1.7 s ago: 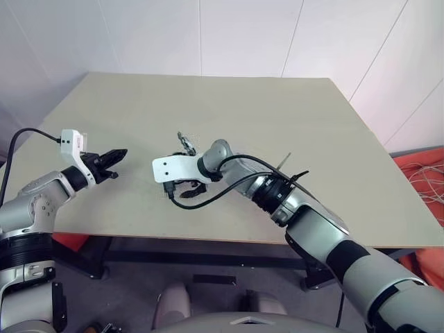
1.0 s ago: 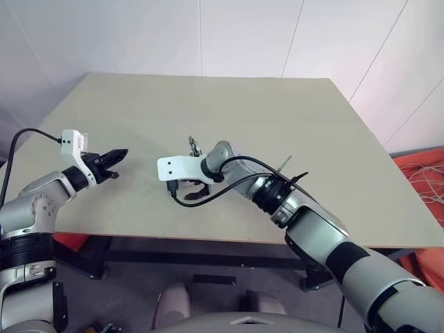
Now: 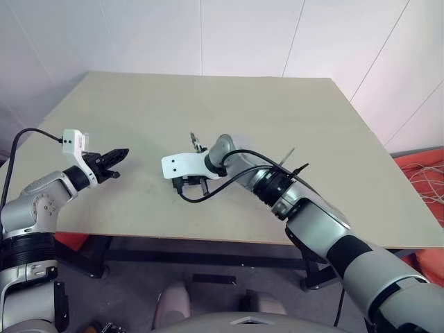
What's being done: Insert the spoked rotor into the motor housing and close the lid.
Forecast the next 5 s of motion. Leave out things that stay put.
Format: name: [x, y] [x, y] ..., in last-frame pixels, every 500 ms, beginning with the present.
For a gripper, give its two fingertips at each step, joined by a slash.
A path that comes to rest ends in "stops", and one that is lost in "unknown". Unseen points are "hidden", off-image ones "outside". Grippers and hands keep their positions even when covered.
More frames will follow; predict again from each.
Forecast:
spoked rotor: [186, 170] [205, 173] [221, 176] [222, 173] stops
round silver housing lid: hidden hidden [230, 153] [234, 153] [236, 153] [237, 153] [240, 154] stops
left gripper: [128, 148]/[128, 151] [128, 148]/[128, 151] [128, 148]/[128, 151] [130, 148]/[130, 151] [131, 148]/[131, 151] [132, 148]/[132, 151] [132, 148]/[132, 151] [134, 148]/[134, 151] [134, 148]/[134, 151] [137, 149]/[137, 152] [143, 152]/[144, 154]
right gripper: [186, 159]/[187, 184] [206, 161]/[211, 185] [222, 163]/[230, 186] [225, 162]/[231, 187] [227, 157]/[234, 198] [228, 157]/[237, 196] [225, 164]/[226, 188] [221, 163]/[220, 184] [219, 162]/[218, 183] [214, 153]/[208, 184] [214, 143]/[206, 171]

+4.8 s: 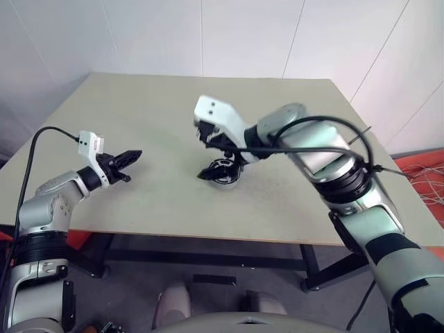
round silver housing lid: [241, 153] [241, 153] [241, 153] [238, 156] [230, 162] [222, 168] stops
left gripper: [141, 151]/[142, 153] [147, 153]/[148, 156] [152, 156]/[154, 158] [153, 156]/[155, 158] [152, 155]/[153, 157] [150, 153]/[151, 155] [150, 152]/[151, 154] stops
right gripper: [206, 144]/[197, 176] [225, 143]/[220, 163] [244, 142]/[242, 150] [241, 148]/[241, 150] [229, 156]/[228, 158] [216, 164]/[216, 166] [214, 161]/[213, 163] [218, 155]/[211, 165] [223, 150]/[211, 169] [224, 154]/[213, 174] [224, 157]/[214, 176]

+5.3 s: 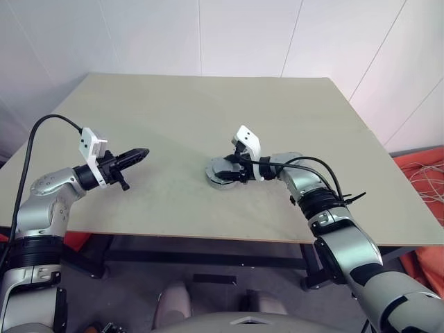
left gripper: [148, 149]/[149, 151] [148, 149]/[149, 152] [148, 149]/[149, 152] [148, 150]/[149, 152] [158, 150]/[161, 153] [183, 148]/[192, 157] [201, 149]/[212, 159] [209, 156]/[211, 157] [211, 160]/[213, 163] [212, 163]/[214, 166] [215, 163]/[216, 166]
right gripper: [224, 157]/[215, 174] [224, 157]/[215, 174] [223, 157]/[215, 175] [223, 157]/[215, 175] [223, 157]/[214, 176] [222, 157]/[214, 176] [222, 157]/[214, 176] [222, 157]/[214, 176] [222, 158]/[213, 178] [223, 158]/[214, 180] [232, 163]/[232, 180]

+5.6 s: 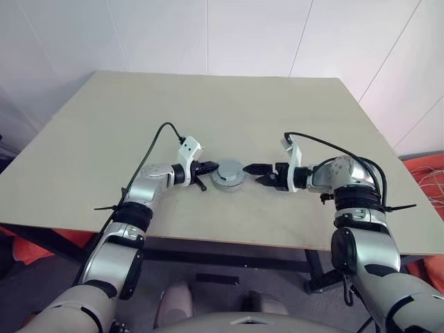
round silver motor housing: [228, 176] [228, 176] [226, 175] [224, 172] [220, 161] [213, 145] [203, 139] [200, 139] [198, 138] [188, 137] [147, 124]
round silver housing lid: [228, 172] [228, 172] [226, 171] [224, 169] [220, 158] [213, 143] [203, 137] [200, 137] [198, 137] [188, 136] [147, 122]
left gripper: [217, 164]/[219, 166] [217, 164]/[219, 166] [215, 164]/[216, 166] [209, 160]/[211, 161] [195, 143]/[197, 147] [186, 129]/[186, 141] [195, 130]/[196, 153] [197, 131]/[195, 146] [196, 131]/[194, 145] [186, 130]/[184, 144] [145, 117]/[146, 131]
right gripper: [243, 169]/[255, 180] [232, 165]/[244, 180] [232, 167]/[240, 178] [233, 168]/[238, 175] [231, 157]/[236, 164] [224, 141]/[230, 149] [215, 134]/[221, 142] [213, 134]/[219, 142] [212, 133]/[219, 142] [219, 132]/[221, 144] [239, 137]/[226, 149]

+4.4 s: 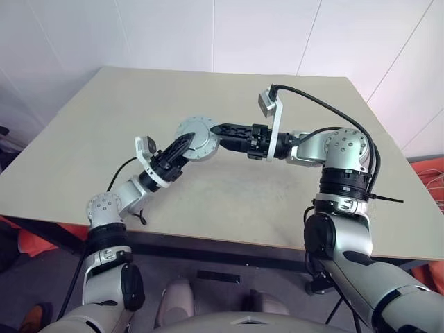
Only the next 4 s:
round silver motor housing: [197, 139] [154, 128] [134, 128] [127, 140] [129, 146] [132, 147] stops
round silver housing lid: [197, 138] [154, 126] [134, 126] [127, 138] [129, 144] [132, 145] stops
left gripper: [194, 132]/[192, 146] [153, 121]/[153, 135] [131, 120]/[135, 134] [124, 132]/[129, 144] [126, 137]/[131, 148] [128, 136]/[137, 147] [130, 135]/[143, 147] [152, 140]/[167, 138] [157, 121]/[180, 128]
right gripper: [210, 129]/[219, 142] [241, 139]/[227, 150] [237, 136]/[224, 150] [236, 137]/[224, 152] [236, 137]/[223, 151] [236, 135]/[223, 149] [236, 135]/[223, 148] [244, 133]/[230, 148] [275, 137]/[258, 153]

